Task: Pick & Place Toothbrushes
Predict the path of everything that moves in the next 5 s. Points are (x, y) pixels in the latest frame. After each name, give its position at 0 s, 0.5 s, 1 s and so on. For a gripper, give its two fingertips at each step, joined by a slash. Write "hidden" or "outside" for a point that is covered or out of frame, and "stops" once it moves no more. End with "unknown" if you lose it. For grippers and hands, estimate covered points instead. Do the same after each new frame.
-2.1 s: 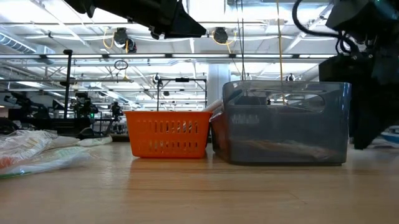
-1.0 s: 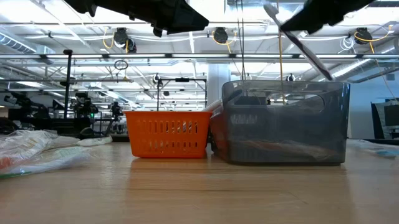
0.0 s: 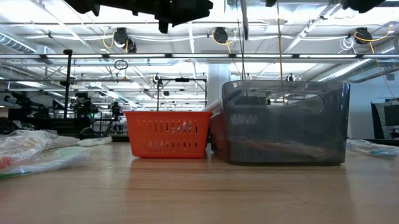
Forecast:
wrapped blue and white toothbrush: (244, 4) (224, 11) (218, 16) (211, 21) (204, 26) (194, 50) (183, 73) (178, 81) (175, 86) (176, 103) (173, 116)
robot's left gripper: (209, 11)/(212, 4) (209, 10)/(212, 4) (209, 6)/outside (210, 5)/(211, 3) (209, 16)/(209, 15) (198, 45)/(199, 45) (189, 73)/(189, 73) (182, 83)/(183, 82) (177, 91)/(178, 91) (178, 112)/(179, 112) (177, 116)/(180, 115)
robot's right gripper: outside outside outside outside outside/(201, 1) (217, 7)/(217, 14) (224, 19)/(223, 25) (226, 25)/(225, 31) (227, 30)/(226, 36) (230, 36)/(228, 41) (230, 37)/(229, 42)

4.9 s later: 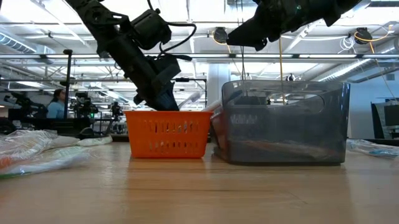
wrapped blue and white toothbrush: (174, 113) (171, 129) stops
wrapped pale green toothbrush: (89, 142) (89, 142) (89, 142) (89, 142) (89, 142) (89, 142) (89, 142) (89, 142) (92, 142) (95, 142) (111, 127)
robot's left gripper: (177, 117)/(180, 116) (179, 114)/(184, 112) (178, 103)/(185, 100) (129, 106)/(139, 106) (97, 115)/(109, 117) (83, 125)/(96, 128) (82, 137)/(95, 139) (82, 143)/(95, 144) (81, 144)/(94, 145) (87, 144)/(88, 145) (103, 132)/(104, 132)

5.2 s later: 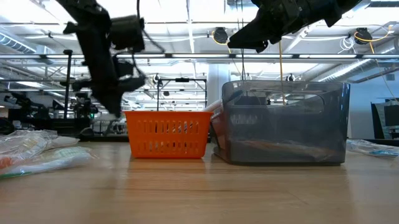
wrapped pale green toothbrush: (121, 116) (171, 67) (199, 31) (203, 12) (202, 6) (207, 7) (213, 9) (217, 12) (218, 18) (219, 23) (226, 39)
robot's left gripper: (119, 117)/(119, 117) (168, 69)/(169, 69) (195, 34)/(195, 34) (201, 15)/(201, 15) (204, 4)/(204, 3) (217, 15)/(217, 15) (217, 15)/(217, 15) (217, 15)/(217, 15) (217, 16)/(217, 16) (215, 18)/(218, 15) (204, 26)/(210, 24)
robot's right gripper: (232, 41)/(230, 45) (232, 40)/(230, 45) (228, 32)/(227, 37) (223, 17)/(223, 23) (222, 8)/(221, 14) (222, 2)/(221, 9) outside/(221, 6) outside/(217, 1) outside (217, 2)/(217, 3) (224, 32)/(224, 32)

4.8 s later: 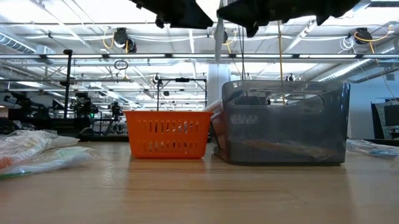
wrapped pale green toothbrush: (220, 26) (235, 56) (249, 78) (260, 93) (268, 103) (274, 110) (277, 111) (279, 113) stops
robot's left gripper: (207, 25)/(212, 23) (201, 34)/(207, 33) (200, 38)/(206, 37) (200, 38)/(206, 37) (199, 38)/(205, 37) stops
robot's right gripper: (220, 16)/(220, 17) (233, 55)/(233, 55) (253, 85)/(253, 85) (259, 93)/(259, 94) (261, 105)/(261, 105) (262, 109)/(263, 110) (260, 108)/(261, 111) (272, 91)/(272, 94) (312, 92)/(311, 94) (321, 112)/(318, 112) (324, 126)/(319, 125)

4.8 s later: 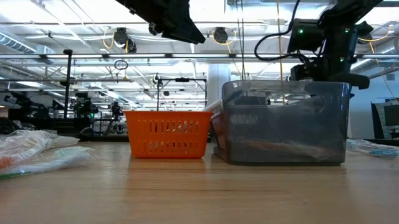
wrapped purple and white toothbrush: hidden hidden hidden hidden (339, 144) (333, 126) (309, 98) (273, 66) (247, 33) (228, 29) (218, 26)
robot's left gripper: (199, 41)/(204, 40) (198, 41)/(204, 40) (198, 41)/(204, 40) (198, 41)/(204, 40) (198, 41)/(204, 40) (198, 41)/(204, 40) (198, 41)/(204, 40) (201, 36)/(207, 34) (208, 27)/(214, 23) (213, 18)/(219, 12) (214, 21)/(220, 15)
robot's right gripper: (325, 122)/(320, 121) (330, 132)/(323, 130) (331, 140)/(323, 137) (326, 149)/(318, 146) (325, 146)/(324, 145) (318, 121)/(317, 121) (305, 97)/(305, 97) (265, 56)/(265, 57) (241, 10)/(241, 11) outside outside

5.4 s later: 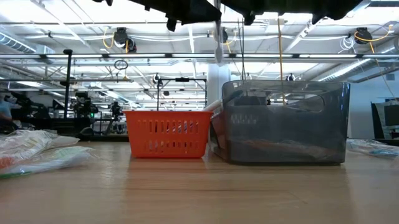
wrapped purple and white toothbrush: (218, 26) (212, 34) (196, 55) (174, 82) (166, 92) (163, 111) (165, 121) (166, 127) stops
robot's left gripper: (219, 15)/(220, 14) (215, 27)/(215, 27) (198, 52)/(198, 52) (177, 82)/(177, 82) (169, 93)/(169, 93) (165, 114)/(165, 114) (165, 117)/(168, 117) (165, 116)/(171, 115) (126, 113)/(130, 114) (72, 110)/(73, 113) (43, 105)/(44, 108)
robot's right gripper: outside (217, 3)/(217, 5) (223, 20)/(223, 24) (226, 27)/(225, 31) (228, 33)/(227, 37) (229, 36)/(228, 40) (229, 37)/(228, 41) (230, 41)/(230, 44) stops

